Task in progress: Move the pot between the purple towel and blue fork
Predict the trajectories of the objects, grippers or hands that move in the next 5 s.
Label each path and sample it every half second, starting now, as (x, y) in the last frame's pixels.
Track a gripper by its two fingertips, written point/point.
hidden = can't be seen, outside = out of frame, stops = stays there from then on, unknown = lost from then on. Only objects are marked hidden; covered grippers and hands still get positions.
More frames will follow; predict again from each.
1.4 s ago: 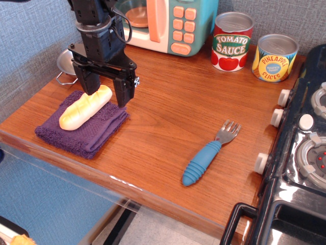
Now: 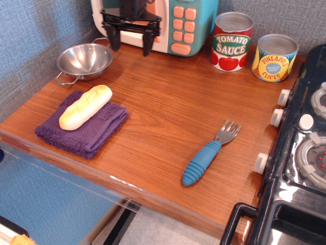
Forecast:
small silver pot: (85, 62) (85, 62) (82, 62) (80, 61) (79, 59) (91, 44) (125, 100) (128, 127) (141, 140) (150, 145) (150, 146)
black robot gripper: (115, 51)/(146, 55) (103, 58)/(132, 64) (101, 61)/(122, 66) (99, 63)/(112, 68) (98, 60)/(106, 65) (105, 39)/(114, 44) (140, 102)/(151, 109) (143, 135)/(153, 142) (153, 144)/(164, 151) (148, 133)/(175, 147) (130, 91)/(162, 100)

